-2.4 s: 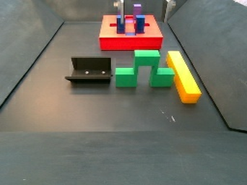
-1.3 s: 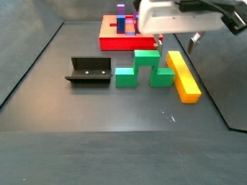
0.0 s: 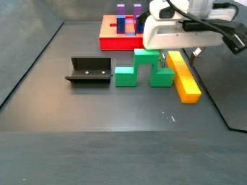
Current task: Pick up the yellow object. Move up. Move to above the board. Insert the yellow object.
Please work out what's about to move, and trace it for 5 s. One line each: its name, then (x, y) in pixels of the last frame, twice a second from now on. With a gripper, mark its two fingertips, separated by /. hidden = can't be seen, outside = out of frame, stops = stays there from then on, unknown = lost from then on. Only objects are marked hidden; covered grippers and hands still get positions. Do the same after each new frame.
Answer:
gripper: (162, 66)/(189, 65) (161, 65)/(188, 64) (159, 58)/(187, 57) (159, 60)/(186, 58) (165, 64)/(192, 62) (166, 66)/(193, 64) (166, 69)/(192, 68) (165, 73)/(191, 71) (172, 73)/(183, 72) (170, 71)/(182, 70) (174, 73)/(185, 72)

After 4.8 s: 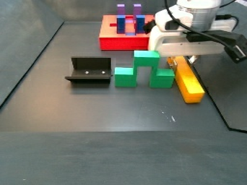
yellow bar: (186, 76) (186, 76) (189, 64) (209, 23) hidden hidden hidden hidden hidden hidden hidden
gripper: (173, 72)/(185, 72) (173, 72)/(184, 72) (175, 61)/(188, 61) (188, 19)/(204, 19) outside outside outside outside outside outside outside

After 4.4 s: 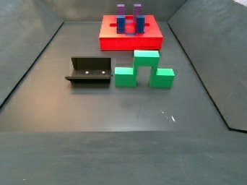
yellow bar: hidden hidden (125, 5) (127, 4) (132, 4) (133, 5) (132, 5) (131, 6) (129, 7) (130, 14) (131, 19)
gripper: outside outside (120, 5)/(130, 4) (120, 5)/(129, 4) (124, 5)/(133, 4) (125, 5)/(135, 4) (126, 6)/(135, 5) (126, 7)/(135, 6) (123, 7)/(132, 7) (124, 14)/(133, 14) (125, 19)/(134, 18)

